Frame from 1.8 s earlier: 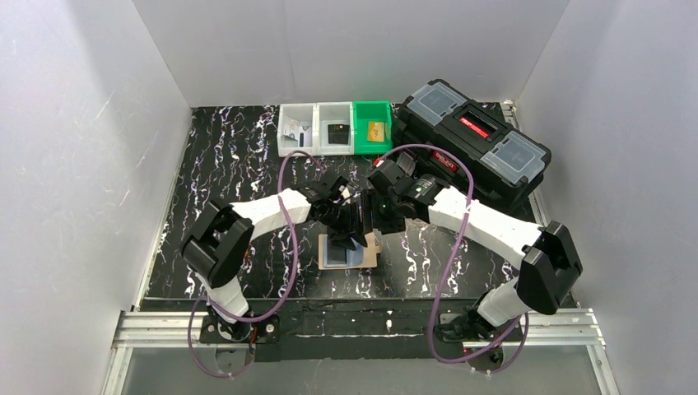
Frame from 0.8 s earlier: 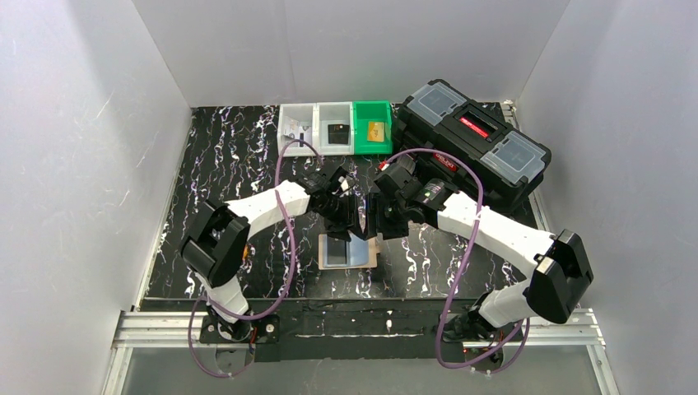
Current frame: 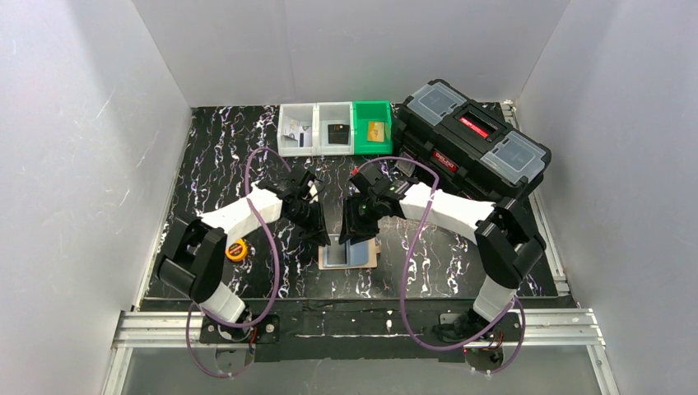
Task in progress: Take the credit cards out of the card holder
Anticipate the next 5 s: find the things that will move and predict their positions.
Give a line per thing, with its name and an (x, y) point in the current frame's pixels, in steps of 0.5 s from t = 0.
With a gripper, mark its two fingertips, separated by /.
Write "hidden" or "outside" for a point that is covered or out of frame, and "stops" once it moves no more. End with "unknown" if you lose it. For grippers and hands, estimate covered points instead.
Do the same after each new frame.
robot's right gripper: (339, 241)/(349, 242) (344, 249)/(352, 251) (346, 252)/(352, 255) (346, 252)/(352, 255) (350, 250)/(355, 254) stops

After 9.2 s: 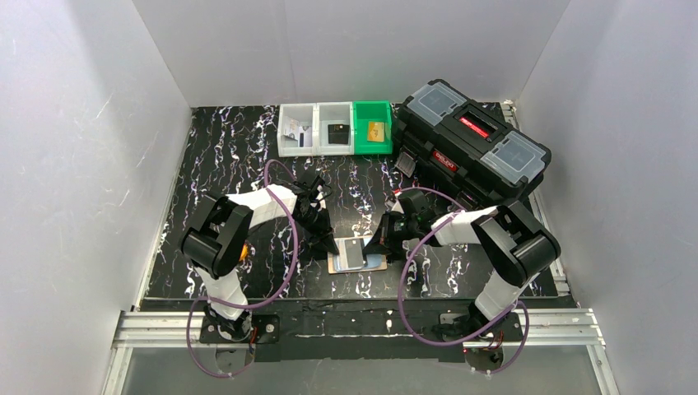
black credit card: (354, 253) (358, 253) (362, 252) (368, 251) (371, 250) (372, 243) (368, 234) (364, 225) (360, 217) (354, 199) (344, 170)
robot's left gripper: (337, 255)/(337, 255) (337, 255)/(337, 255) (337, 254)/(337, 254) (337, 253)/(337, 253) (332, 253)/(332, 253) (328, 234)/(341, 230) (341, 236)/(358, 223) (348, 222)/(361, 205) (356, 214)/(363, 201) (361, 202)/(361, 202) (356, 195)/(356, 195)
robot's right gripper: (364, 250)/(364, 250) (368, 250)/(368, 250) (371, 249)/(371, 249) (378, 248)/(378, 248) (383, 248)/(383, 248) (379, 234)/(379, 234) (375, 229)/(375, 229) (371, 216)/(371, 216) (369, 209)/(369, 209) (368, 208)/(369, 209) (368, 199)/(381, 216)

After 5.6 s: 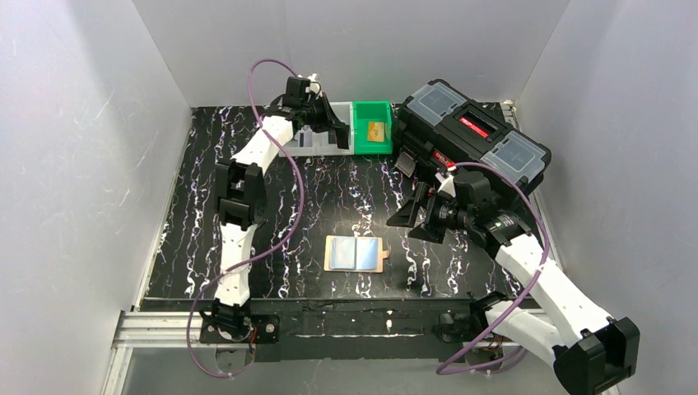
robot's left gripper: (342, 125)/(342, 125) (340, 123)/(340, 123) (336, 120)/(346, 115) (329, 112)/(343, 105) (313, 171)/(331, 163) (300, 232)/(320, 225) (297, 244)/(318, 236) (300, 244)/(319, 236) (304, 250)/(321, 243) (320, 255)/(328, 251) (333, 258)/(337, 256)
robot's right gripper: (388, 221)/(408, 233) (391, 225)/(413, 235) (390, 225)/(412, 236) (390, 224)/(412, 234) (373, 231)/(399, 239) (345, 246)/(370, 249) (333, 248)/(356, 249) (336, 255)/(358, 255) (344, 257)/(351, 256) stops

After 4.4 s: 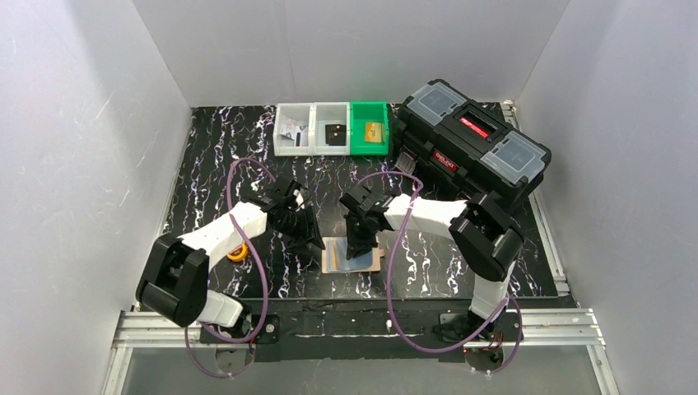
robot's left gripper: (312, 253)/(324, 248) (327, 255)/(332, 252) (338, 257)/(341, 256) (341, 257)/(341, 257) (344, 256)/(350, 254) (360, 247)/(369, 244) (364, 251)/(375, 247) (340, 234)/(349, 231) (329, 248)/(331, 248) (330, 256)/(330, 256) (333, 259)/(335, 259)
robot's right gripper: (347, 257)/(351, 257) (348, 257)/(350, 257) (347, 258)/(348, 258) (345, 254)/(355, 255) (348, 238)/(368, 240) (368, 235)/(390, 238) (374, 241)/(396, 244) (360, 243)/(378, 246) (344, 246)/(355, 249) (344, 253)/(354, 256) (343, 255)/(352, 258)

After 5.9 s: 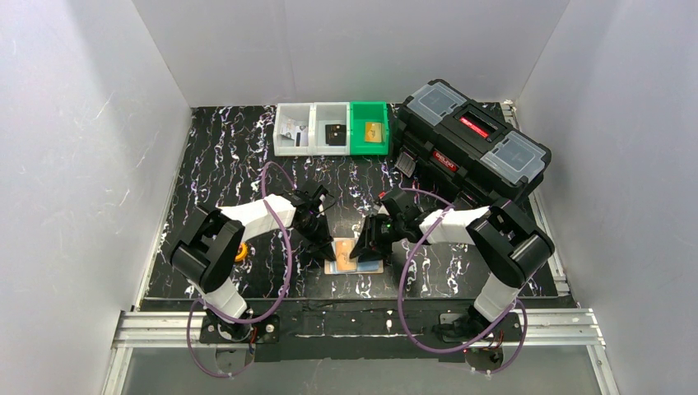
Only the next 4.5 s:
orange credit card: (346, 255) (346, 255) (347, 255) (348, 255) (348, 255) (353, 255) (362, 253) (368, 248) (366, 228) (361, 210)
robot's left gripper: (333, 260)/(334, 259) (334, 260)/(334, 259) (334, 260)/(334, 260) (334, 260)/(334, 260) (334, 260)/(334, 260) (334, 260)/(334, 260) (334, 259)/(334, 259) (327, 246)/(346, 240) (336, 217)/(353, 205) (351, 213)/(359, 203)
robot's right gripper: (349, 255)/(357, 259) (351, 257)/(353, 258) (355, 257)/(355, 257) (355, 255)/(359, 258) (353, 257)/(354, 258) (362, 257)/(362, 257) (370, 254)/(370, 254) (371, 247)/(371, 248) (371, 223)/(371, 223) (366, 210)/(366, 210)

